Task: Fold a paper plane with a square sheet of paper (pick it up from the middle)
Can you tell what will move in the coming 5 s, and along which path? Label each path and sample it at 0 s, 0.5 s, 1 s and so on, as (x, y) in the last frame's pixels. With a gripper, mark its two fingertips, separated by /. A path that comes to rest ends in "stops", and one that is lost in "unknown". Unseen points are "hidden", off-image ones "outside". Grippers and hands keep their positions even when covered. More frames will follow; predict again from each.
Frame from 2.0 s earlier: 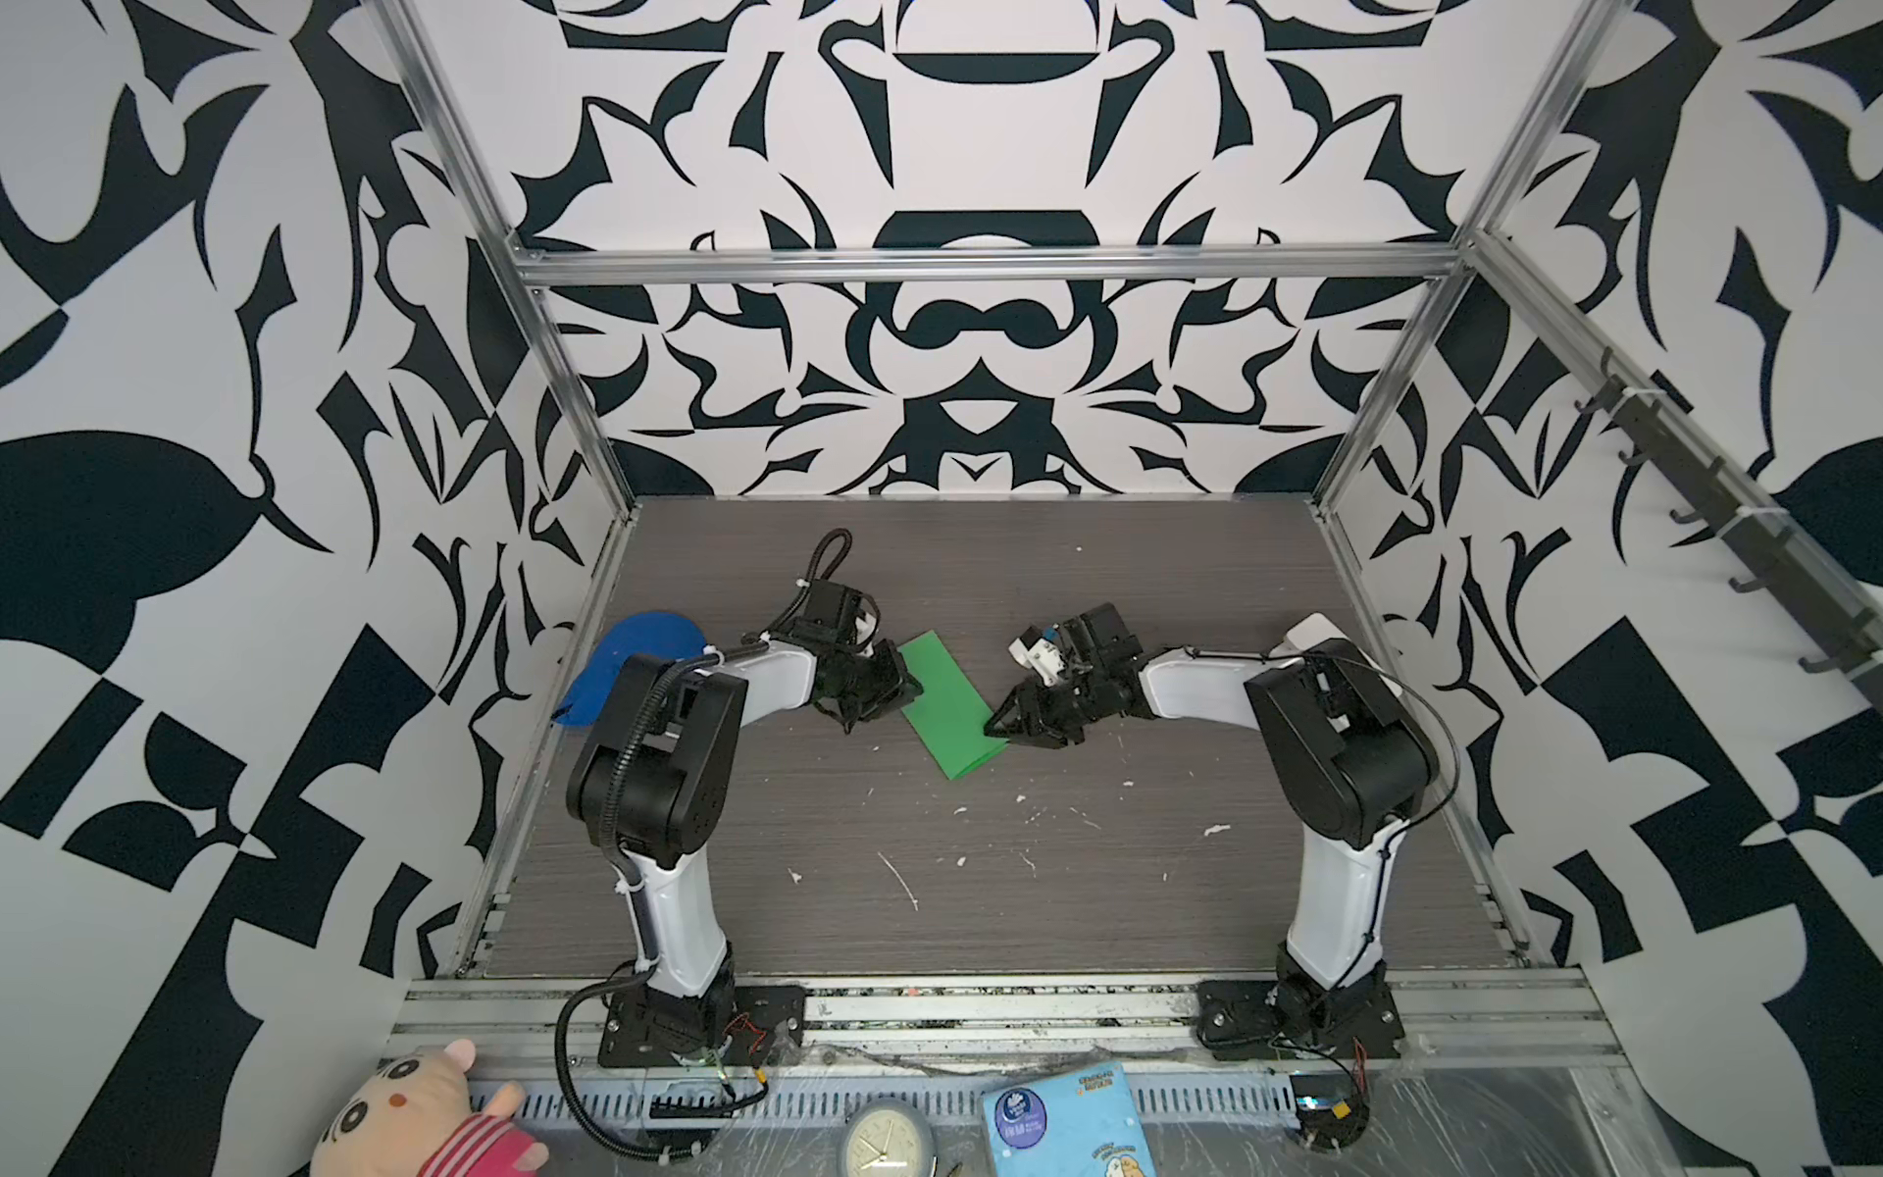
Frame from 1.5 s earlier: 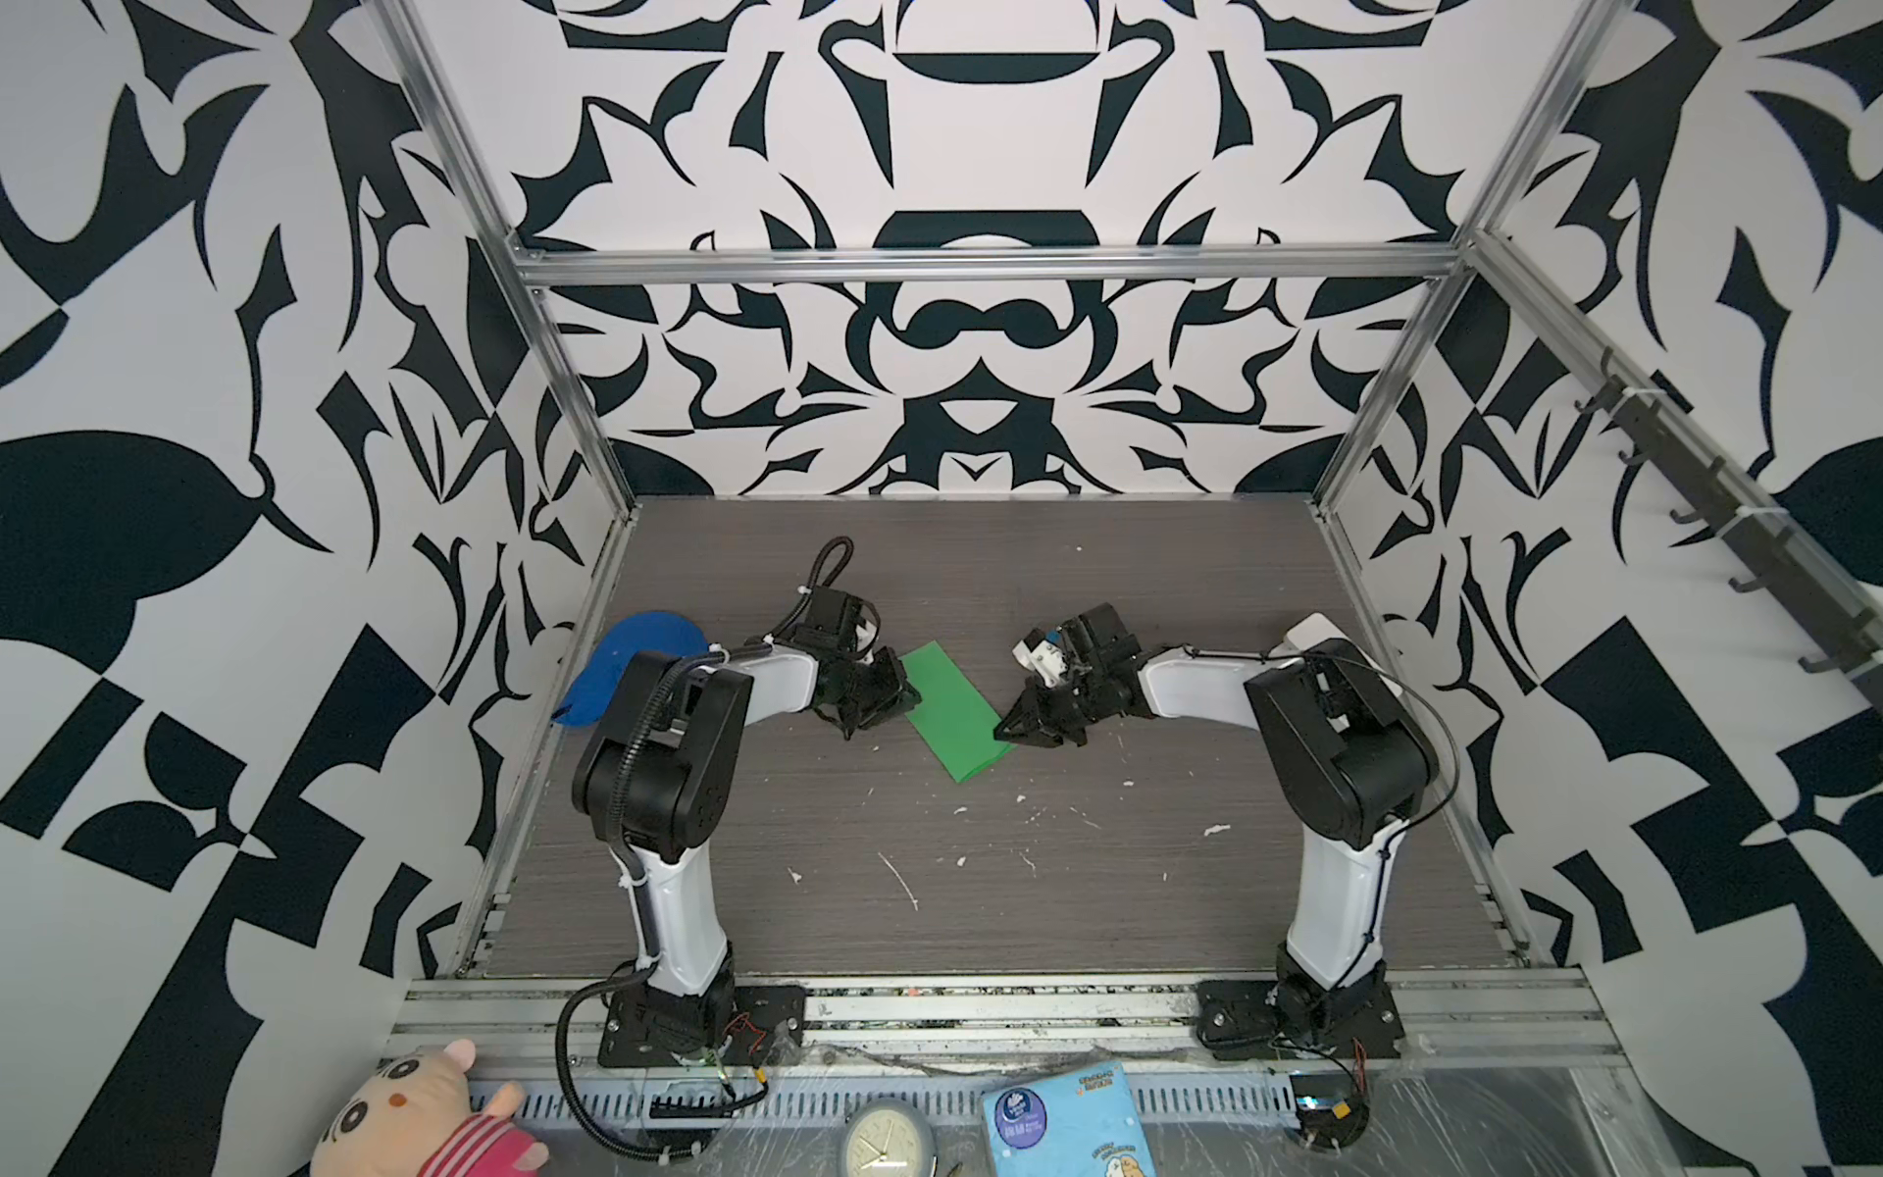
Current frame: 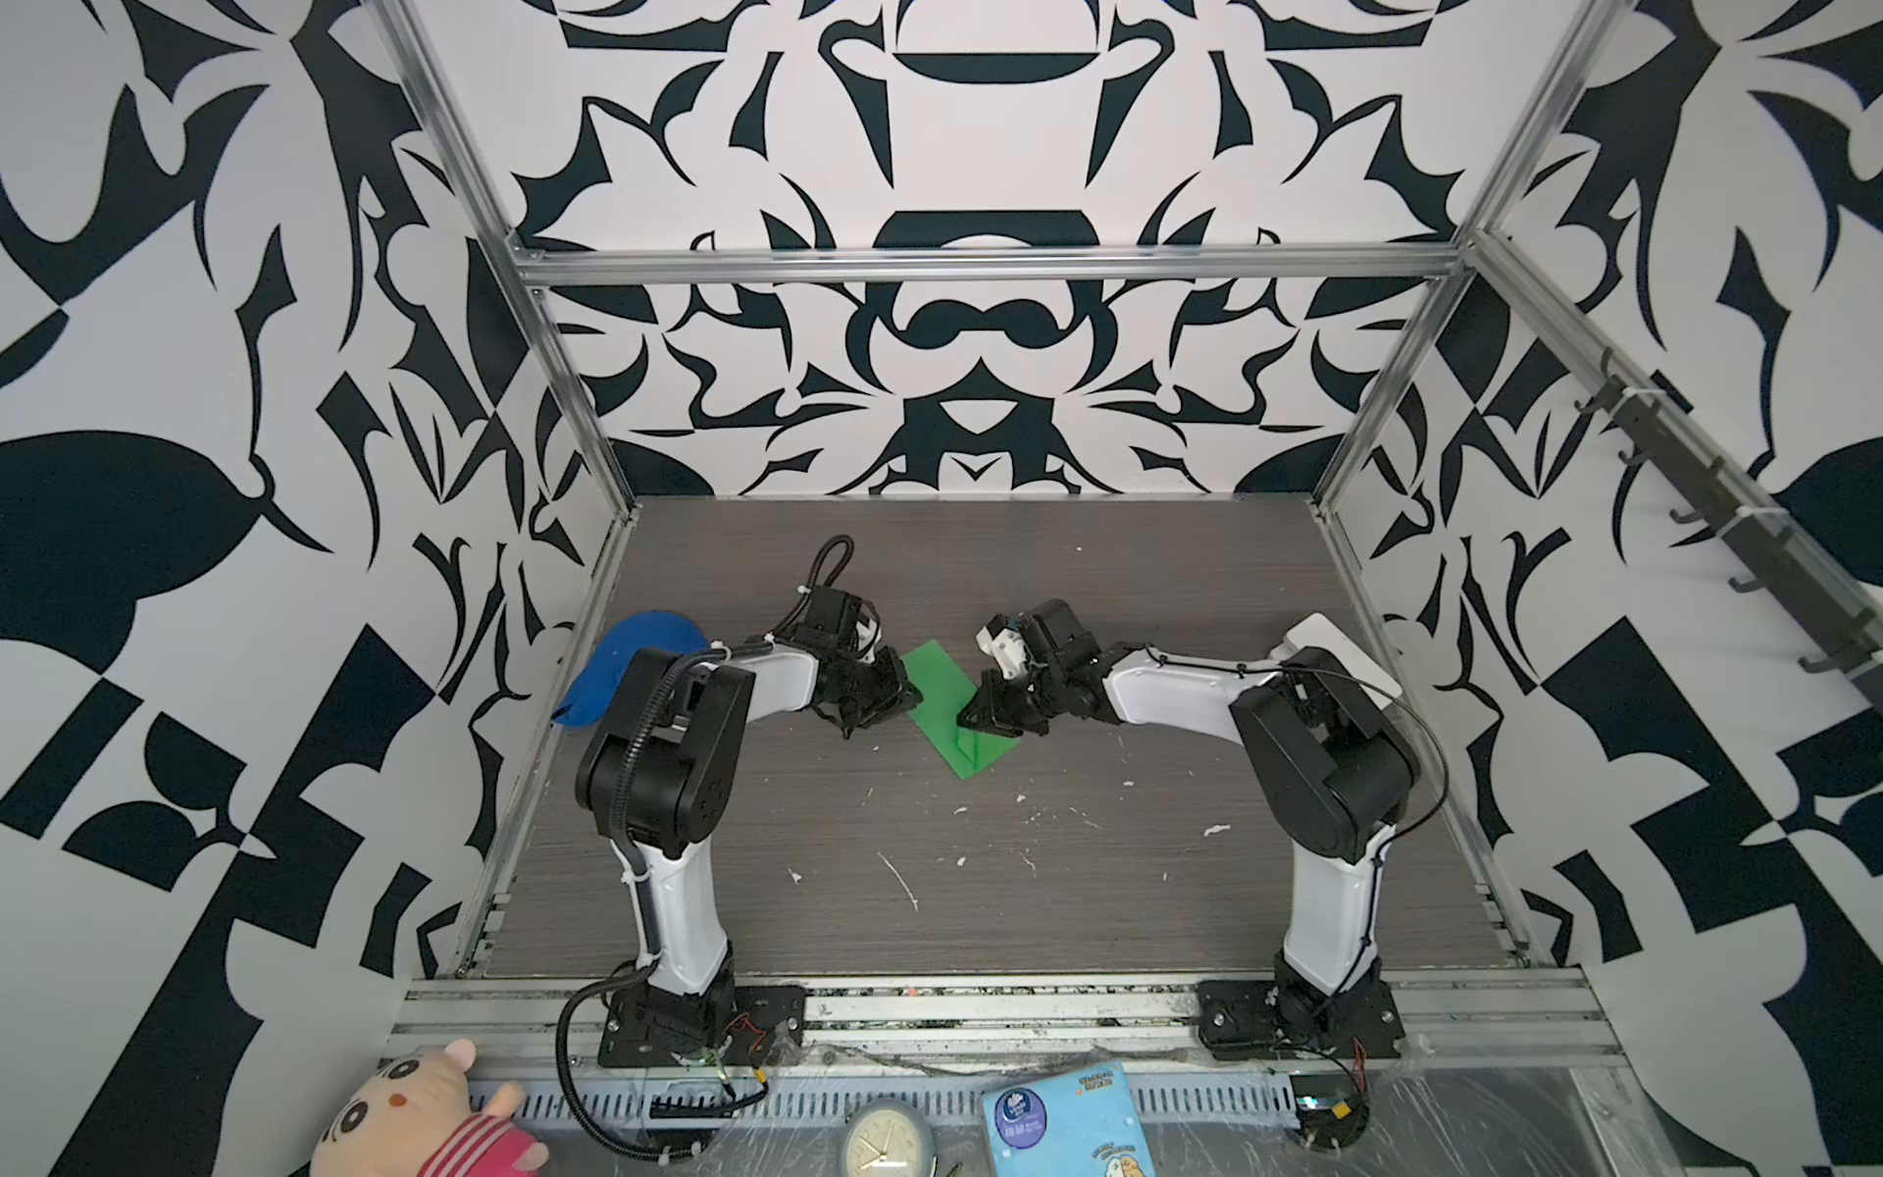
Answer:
green folded paper: (953, 709) (912, 700) (959, 707) (1000, 712) stops
robot's left gripper: (916, 703)/(922, 698) (923, 707)/(928, 703) (927, 694)/(935, 689) (958, 711)/(963, 707) (968, 704)/(971, 702) (961, 692)/(968, 688) (973, 707)/(976, 705) stops
robot's right gripper: (959, 723)/(959, 723) (955, 720)/(955, 720) (999, 739)/(999, 739) (1048, 751)/(1048, 751) (1048, 757)/(1048, 757) (1047, 755)/(1047, 755) (1038, 748)/(1038, 748) (1001, 724)/(1001, 724) stops

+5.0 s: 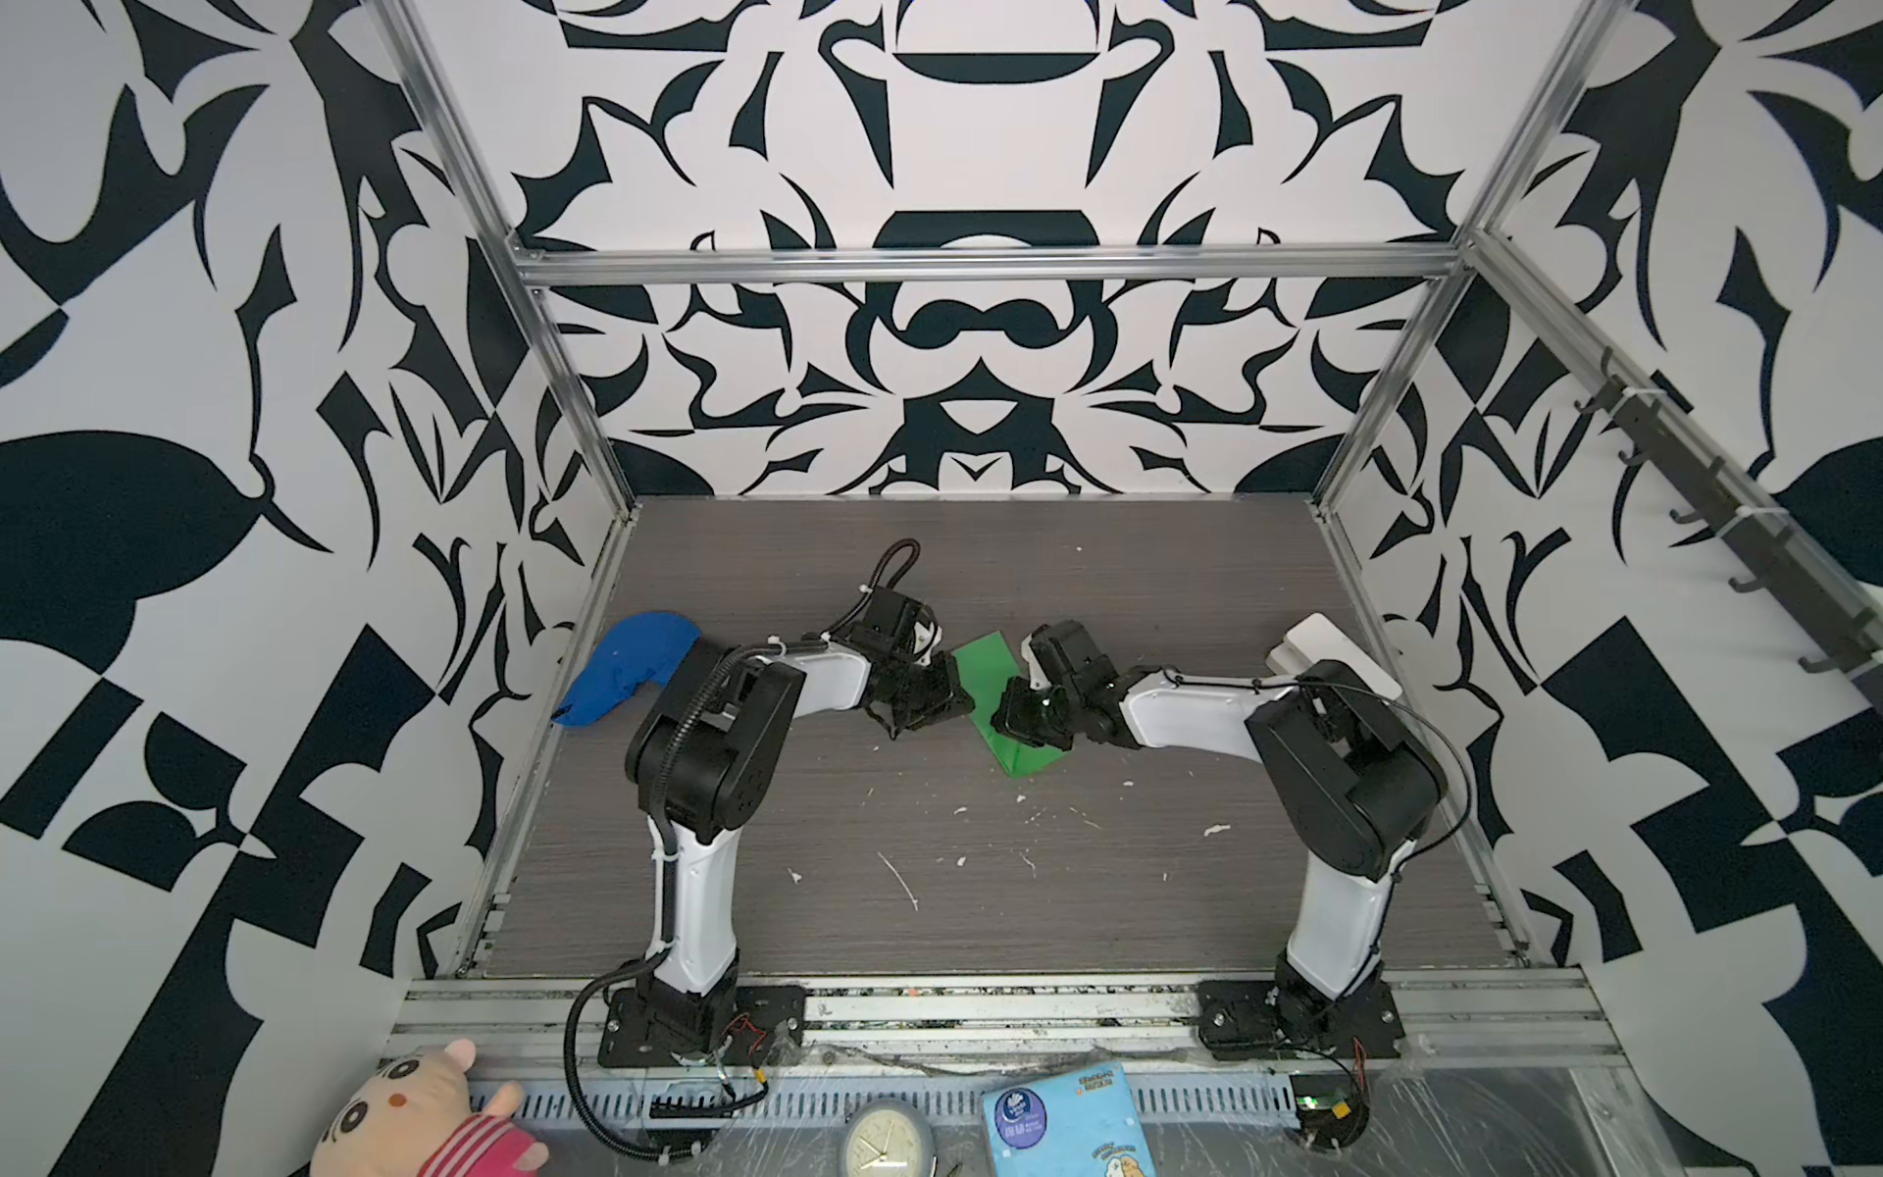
robot's right gripper: (993, 723)/(993, 723) (993, 724)/(993, 724) (992, 725)/(992, 725) (981, 718)/(994, 723) (983, 719)/(993, 723) (993, 725)/(993, 725) (993, 725)/(993, 725) (993, 725)/(993, 725) (1000, 740)/(1000, 740) (1006, 763)/(1006, 763) (1011, 767)/(1011, 767)

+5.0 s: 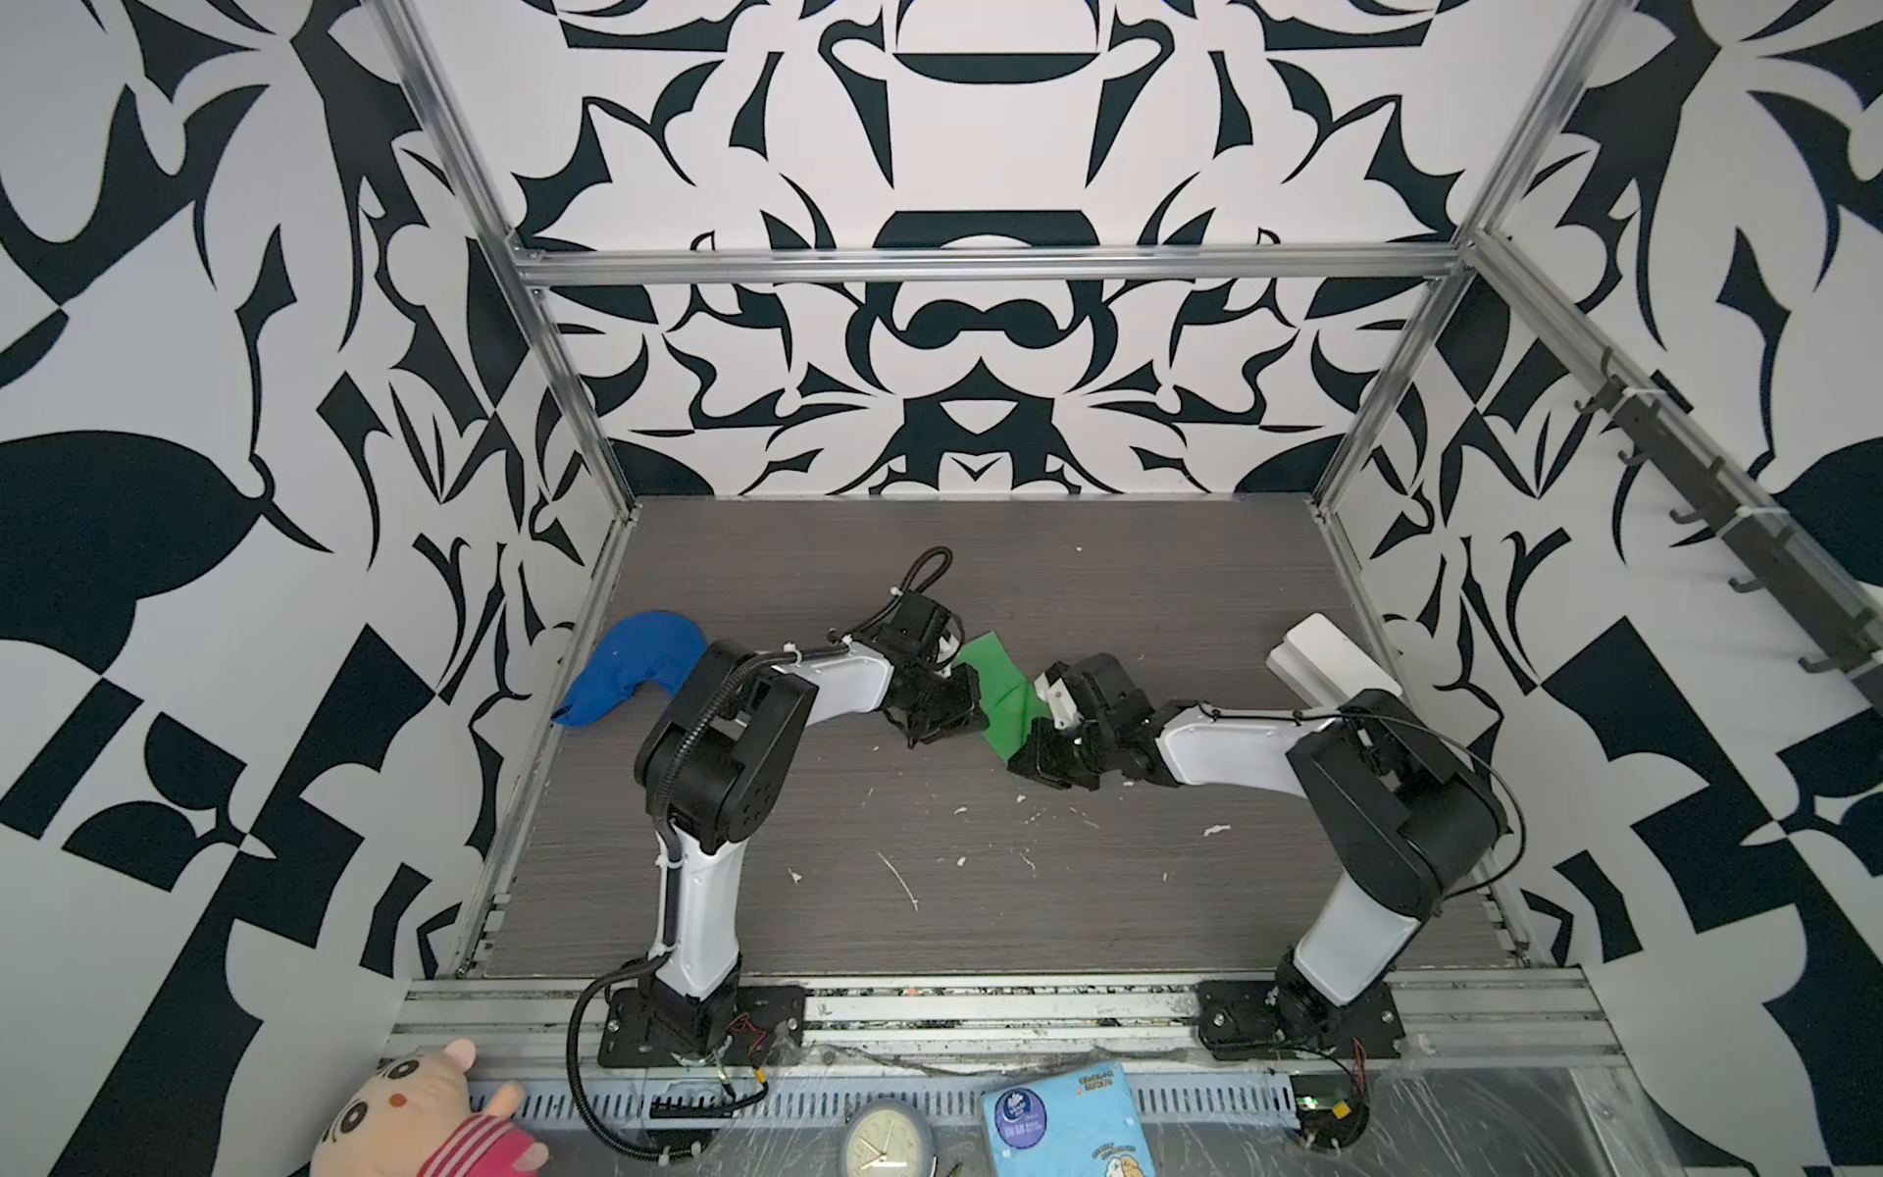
robot's right gripper: (1011, 767)/(1011, 767) (1019, 772)/(1019, 772) (1014, 702)/(1014, 702) (1014, 714)/(1014, 714) (1021, 713)/(1021, 713) (1015, 714)/(1015, 714) (1019, 750)/(1019, 750) (1008, 714)/(1008, 714) (1046, 726)/(1046, 726) (1017, 702)/(1017, 702) (1048, 692)/(1048, 692)

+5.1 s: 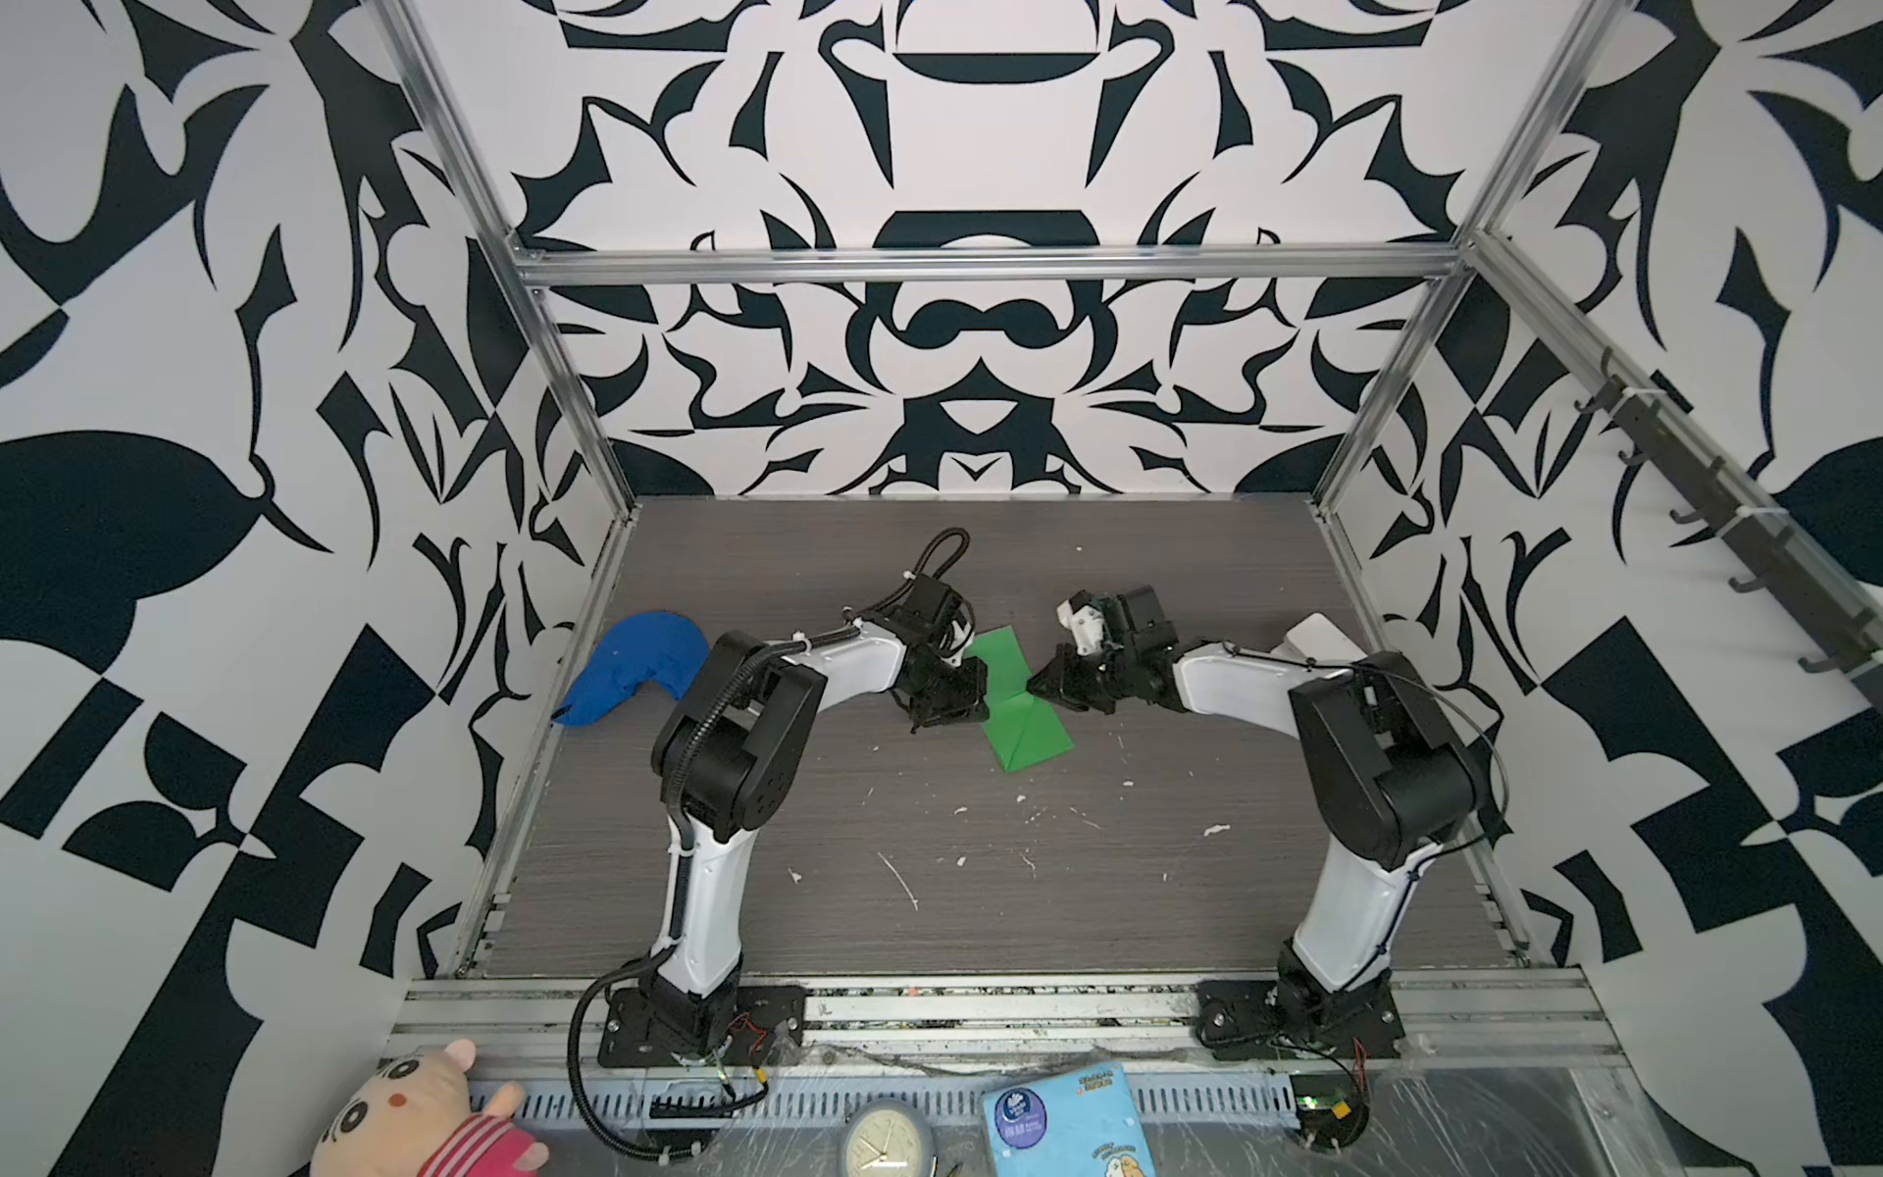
robot's left gripper: (983, 716)/(983, 716) (983, 716)/(983, 716) (983, 706)/(984, 706) (978, 701)/(978, 701) (973, 670)/(983, 667) (1014, 707)/(1015, 707) (1015, 715)/(1015, 715) (999, 738)/(999, 738) (1004, 735)/(1005, 735) (1007, 729)/(1008, 729) (992, 758)/(993, 758)

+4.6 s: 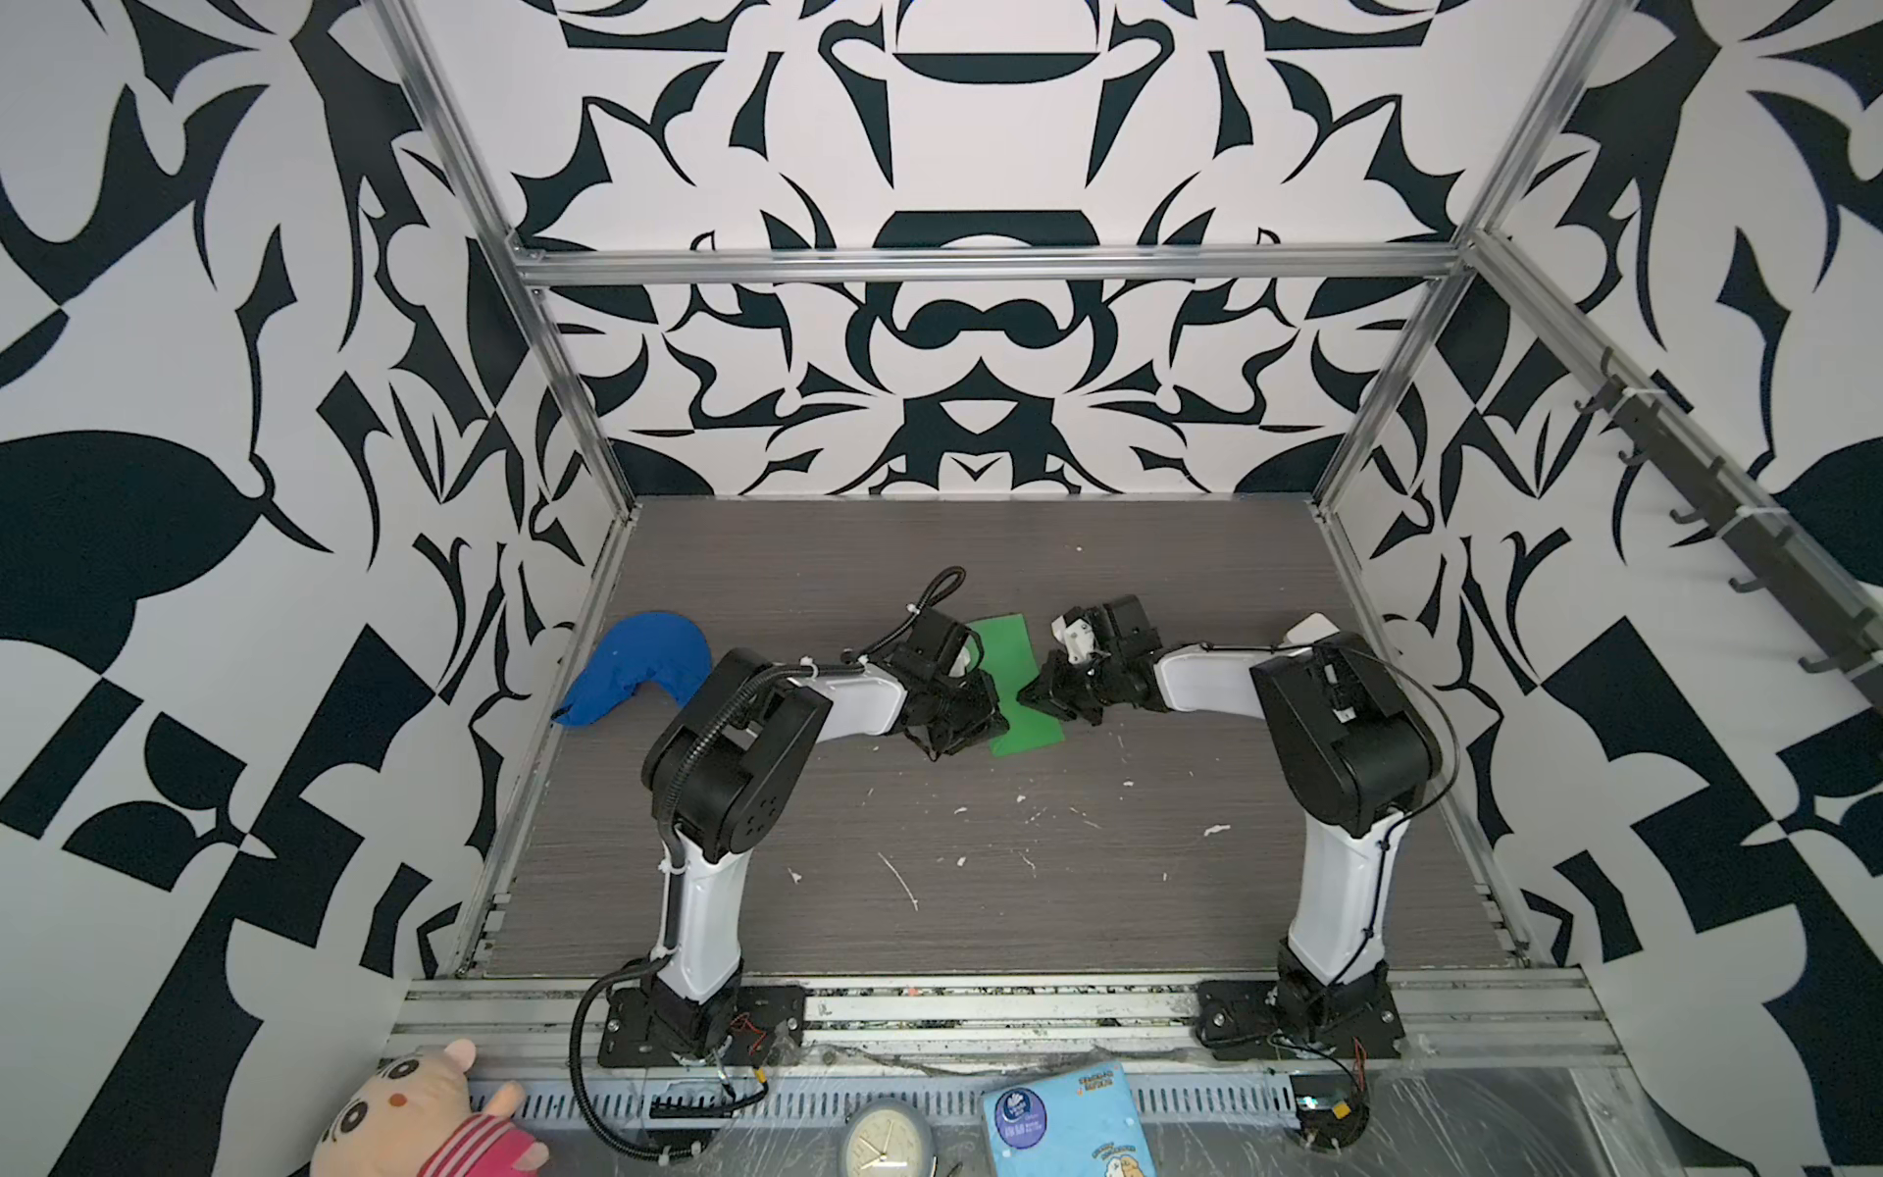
green folded paper: (1012, 686) (1012, 686) (1009, 680) (1009, 677) (1006, 677) (1006, 682) (1006, 680) (1001, 680) (1000, 671) (1002, 607) (998, 560)
robot's left gripper: (1007, 730)/(1007, 730) (990, 762)/(990, 762) (994, 705)/(1000, 701) (983, 690)/(990, 686) (981, 694)/(987, 691) (980, 699)/(986, 696) (980, 699)/(986, 695) (975, 701)/(982, 697) (960, 697)/(969, 692) (908, 664)/(954, 629) (969, 630)/(998, 597)
robot's right gripper: (1023, 700)/(1023, 700) (1023, 700)/(1023, 700) (1020, 690)/(1022, 691) (1030, 676)/(1050, 688) (1011, 685)/(1030, 693) (1017, 688)/(1036, 695) (1007, 683)/(1024, 691) (992, 685)/(1001, 691) (996, 690)/(996, 690) (1001, 607)/(1001, 607) (1000, 569)/(1000, 569)

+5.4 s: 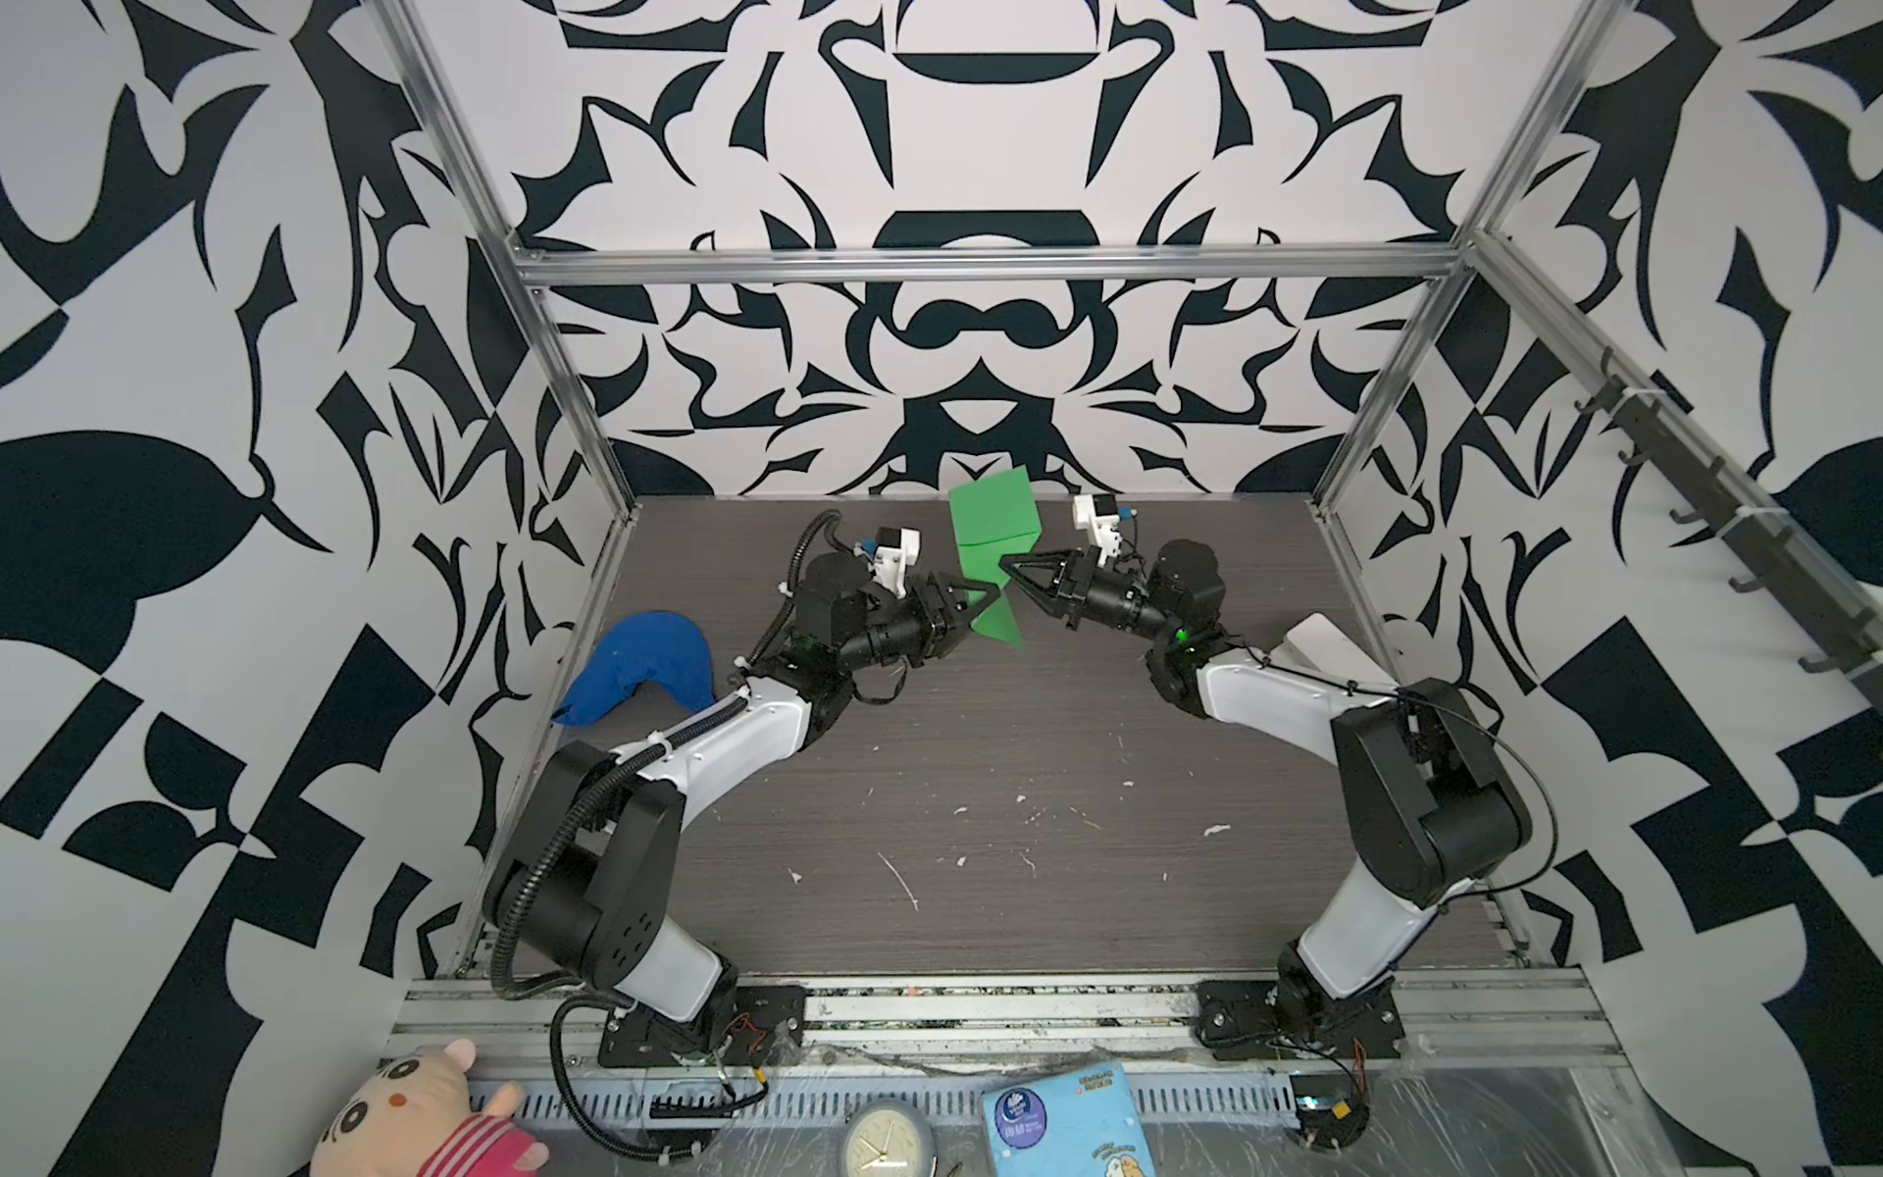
green folded paper: (994, 553) (997, 556) (994, 559) (962, 583) (930, 606) (897, 630) (908, 657) (912, 666) stops
robot's left gripper: (989, 607)/(998, 591) (992, 603)/(997, 596) (991, 595)/(993, 591) (984, 604)/(984, 603) (875, 639)/(875, 639) (888, 686)/(893, 689) (921, 690)/(959, 706) (834, 672)/(888, 650) (856, 698)/(884, 668) (877, 712)/(898, 684) (892, 715)/(907, 690)
robot's right gripper: (999, 563)/(999, 563) (999, 568)/(999, 568) (999, 568)/(999, 568) (1008, 569)/(1013, 583) (1074, 586)/(1098, 598) (1091, 611)/(1116, 623) (1100, 616)/(1125, 628) (1001, 662)/(1021, 668) (919, 674)/(934, 677) (917, 688)/(932, 690) (917, 695)/(929, 697)

